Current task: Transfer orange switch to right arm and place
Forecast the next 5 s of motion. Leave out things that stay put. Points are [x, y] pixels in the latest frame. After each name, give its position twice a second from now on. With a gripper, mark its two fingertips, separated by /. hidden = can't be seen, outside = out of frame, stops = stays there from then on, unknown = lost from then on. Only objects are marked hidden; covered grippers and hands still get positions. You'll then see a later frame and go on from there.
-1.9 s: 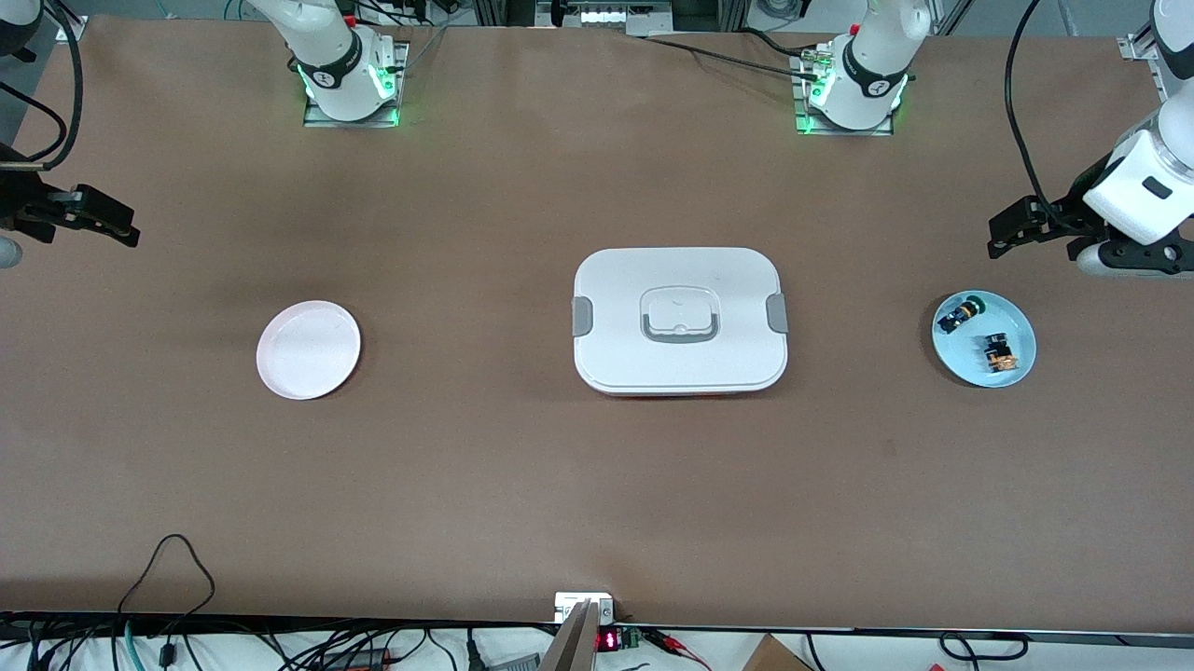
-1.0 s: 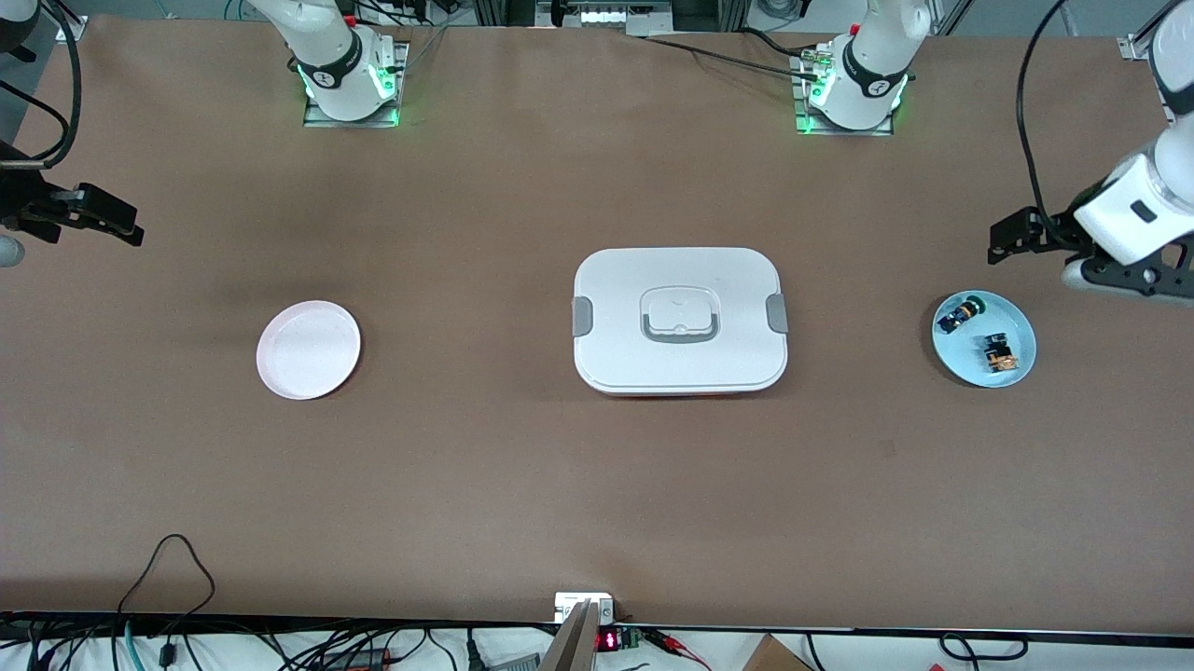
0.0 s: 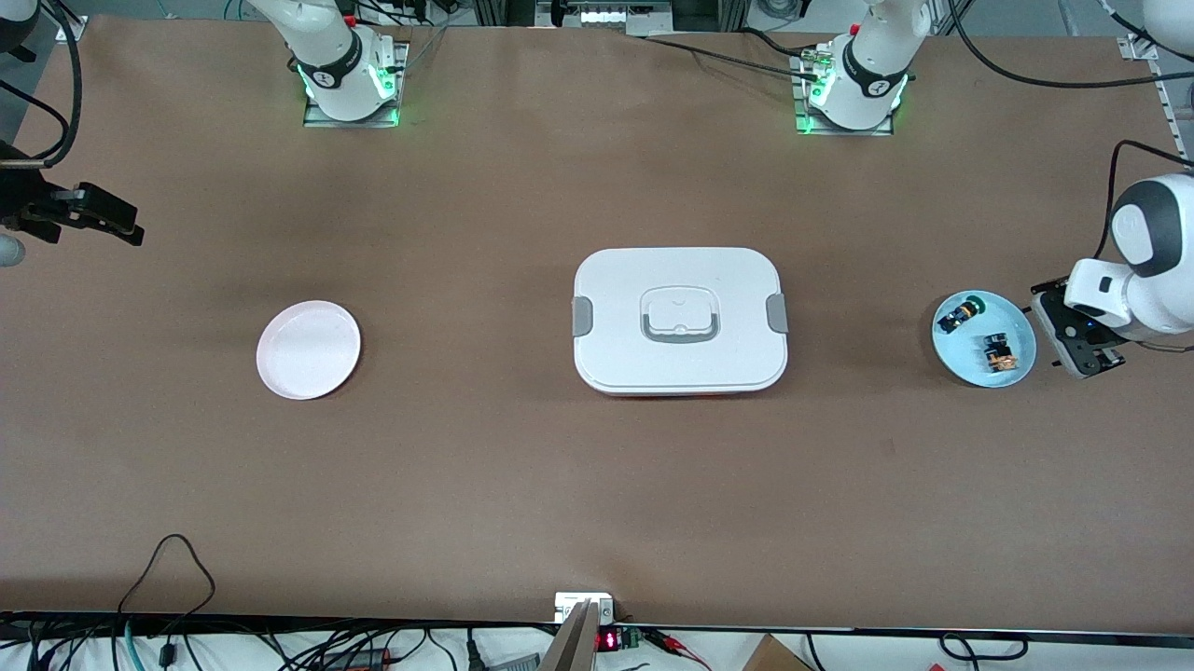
orange and black switch: [1000, 352] [1000, 352] [1000, 352] [1000, 352] [1000, 352] [1000, 352] [1001, 355] [993, 356] [917, 346] [784, 312] [607, 246]
robot's left gripper: [1028, 312]/[1056, 361] [1019, 325]/[1041, 372] [1007, 330]/[1027, 376] [1003, 331]/[1022, 377] [997, 330]/[1016, 376] [994, 332]/[1012, 377] [993, 339]/[1007, 373] [992, 344]/[1010, 378] [917, 327]/[927, 366] [786, 285]/[781, 333] [599, 213]/[589, 271]
robot's right gripper: [56, 232]/[133, 235] [58, 232]/[135, 235] [63, 233]/[141, 235] [66, 233]/[144, 235] [66, 233]/[144, 235] [66, 233]/[144, 235] [66, 234]/[144, 235] [76, 236]/[153, 237] [147, 240]/[209, 233] [256, 253]/[291, 238] [358, 254]/[355, 246]

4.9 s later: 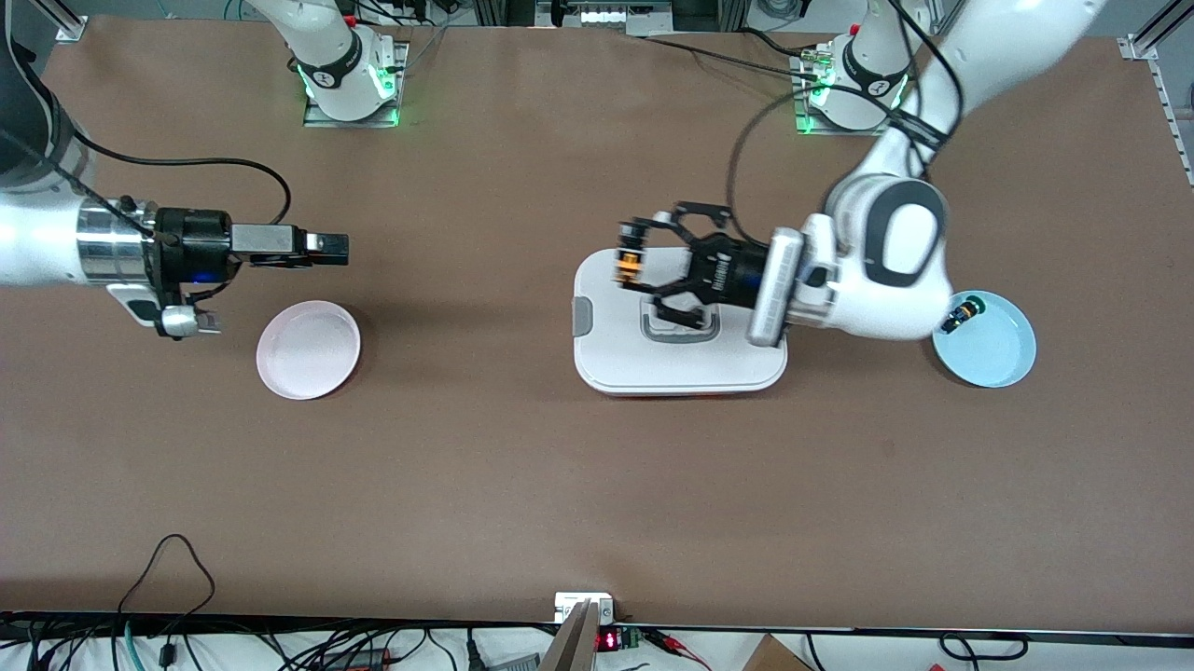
orange and black switch: [631, 254] [514, 217] [475, 217] [462, 228] [464, 237] [463, 239] [461, 240] [455, 244] [438, 263] [387, 277] [316, 294]
robot's left gripper: [637, 224]/[626, 280] [512, 182]/[509, 247] [457, 173]/[459, 239] [456, 197]/[459, 260] [459, 206]/[462, 269] [459, 207]/[462, 269] [458, 207]/[461, 270] [503, 242]/[514, 323] [762, 366]/[790, 427] [867, 370]/[901, 418] [952, 369]/[994, 413]
robot's right gripper: [345, 254]/[348, 243] [382, 256]/[363, 260] [426, 225]/[409, 233] [455, 205]/[443, 216] [478, 217]/[470, 231] [481, 227]/[476, 239] [484, 230]/[480, 235] [476, 238]/[470, 241] [459, 259]/[461, 258] [387, 277]/[403, 269] [303, 299]/[320, 283]

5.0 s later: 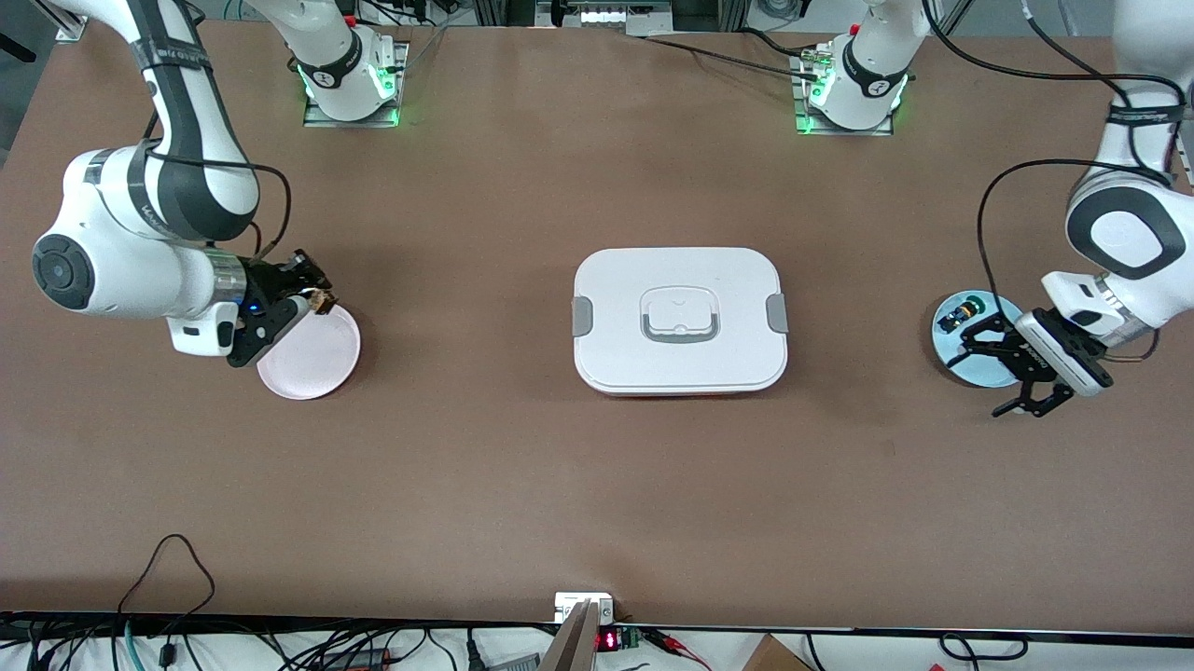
orange and black switch: [317, 293] [281, 313] [293, 325] [308, 336] [318, 344] stops
robot's left gripper: [949, 369]/[991, 414] [1004, 366]/[1058, 400] [999, 308]/[1066, 320] [1027, 240]/[1106, 236] stops
robot's right gripper: [306, 298]/[323, 282] [262, 323]/[275, 304] [270, 351]/[279, 330] [306, 358]/[313, 337] [307, 356]/[313, 336] [304, 355]/[310, 336] [281, 365]/[304, 322] [223, 351]/[269, 314] [201, 290]/[259, 283] [54, 241]/[133, 246] [33, 240]/[110, 248]

